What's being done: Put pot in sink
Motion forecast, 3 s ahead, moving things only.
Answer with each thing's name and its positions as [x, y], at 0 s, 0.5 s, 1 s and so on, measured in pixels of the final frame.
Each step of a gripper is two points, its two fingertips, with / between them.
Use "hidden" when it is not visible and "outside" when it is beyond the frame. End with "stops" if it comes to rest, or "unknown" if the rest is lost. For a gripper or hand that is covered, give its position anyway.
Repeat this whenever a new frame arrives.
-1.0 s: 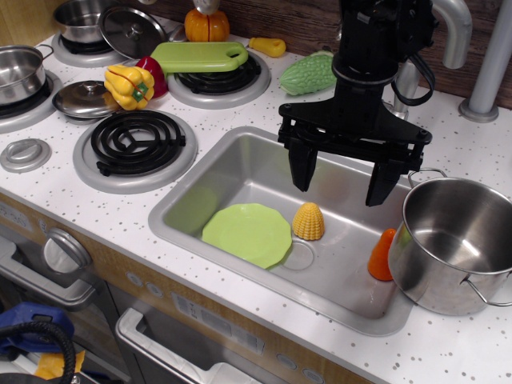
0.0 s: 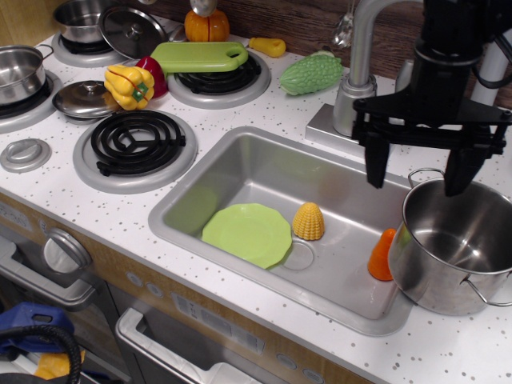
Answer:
large steel pot: [456, 244] [456, 244] [456, 244] [402, 215] [342, 194] [312, 213] [282, 232]
black robot gripper: [376, 187]/[452, 195] [372, 228]/[438, 234] [383, 243]/[418, 244] [341, 191]/[362, 193] [286, 163]/[302, 166] [260, 179]/[275, 183] [234, 194]/[248, 199]

